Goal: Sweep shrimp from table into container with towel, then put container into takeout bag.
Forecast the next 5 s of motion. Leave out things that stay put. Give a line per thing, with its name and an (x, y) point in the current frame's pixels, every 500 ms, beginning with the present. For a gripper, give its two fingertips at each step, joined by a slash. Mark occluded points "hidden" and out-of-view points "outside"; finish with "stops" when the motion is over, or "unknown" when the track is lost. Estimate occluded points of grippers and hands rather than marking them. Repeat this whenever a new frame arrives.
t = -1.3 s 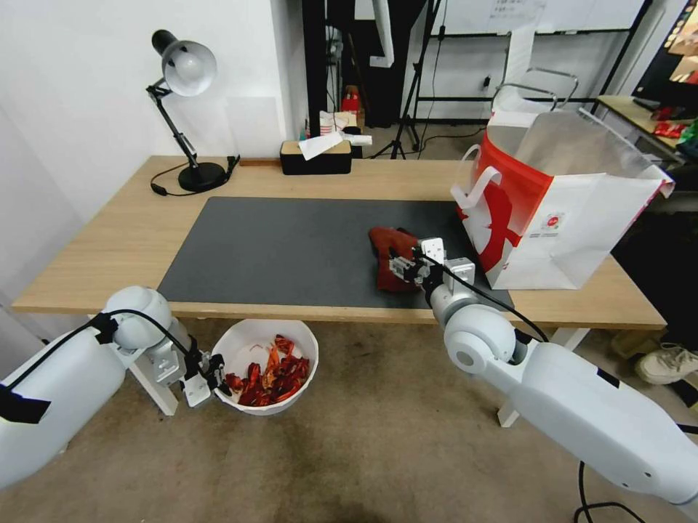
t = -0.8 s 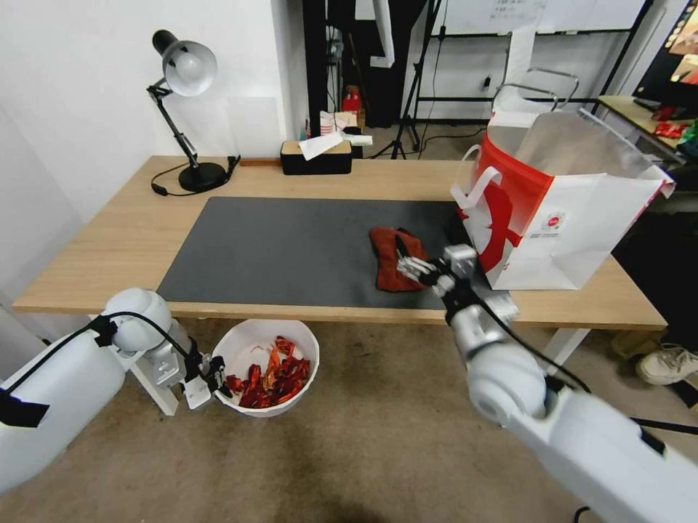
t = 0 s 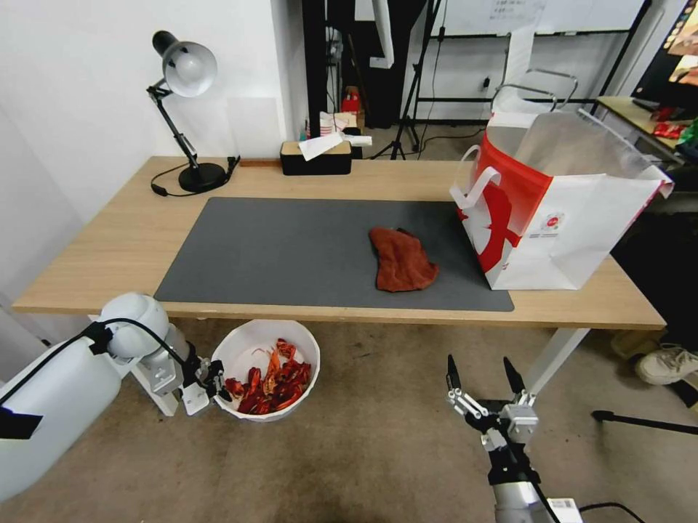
white plastic container: (266, 370) (264, 367) (261, 363) (260, 347) (260, 285) (268, 250) (316, 219) (366, 186) (418, 152) (471, 118) (525, 84)
pile of red shrimp: (273, 382) (273, 380) (273, 377) (273, 363) (274, 303) (280, 265) (321, 233) (364, 200) (413, 167) (463, 134) (514, 101)
robot's left gripper: (227, 398)/(227, 398) (228, 421)/(228, 421) (219, 438)/(219, 438) (220, 372)/(220, 372) (224, 324)/(224, 324) (244, 298)/(244, 299) (305, 274)/(305, 274) (346, 243)/(346, 243) (407, 204)/(406, 204) (445, 150)/(445, 150) (488, 143)/(488, 143)
robot's right gripper: (506, 348)/(452, 348) (496, 361)/(444, 360) (492, 360)/(440, 362) (497, 355)/(445, 356) (486, 362)/(434, 365) (483, 368)/(431, 370) (488, 373)/(435, 374) (493, 374)/(440, 374) (491, 375)/(438, 375) stops

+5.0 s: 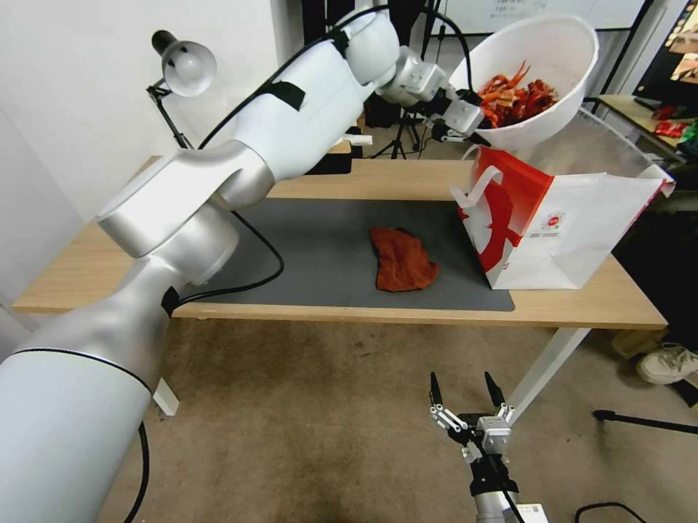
white plastic container: (525, 84) (546, 73) (556, 101) (561, 127) (538, 198) (537, 194) stops
pile of red shrimp: (514, 101) (535, 91) (541, 117) (548, 129) hidden hidden hidden hidden hidden hidden hidden
robot's left gripper: (488, 143)/(488, 143) (511, 128)/(511, 128) (509, 160)/(509, 160) (515, 164)/(511, 169) (540, 145)/(511, 176) (557, 111)/(522, 169) (510, 105)/(539, 146) (424, 134)/(470, 144) (352, 164)/(398, 174) (248, 240)/(297, 254) (201, 319)/(253, 331)
robot's right gripper: (486, 375)/(434, 375) (487, 376)/(435, 377) (487, 377)/(434, 377) (483, 378)/(431, 379) (478, 379)/(427, 381) (476, 380)/(425, 382) (476, 380)/(425, 382) (470, 383)/(419, 386) (467, 384)/(417, 387) (472, 383)/(419, 385) (523, 363)/(465, 360)

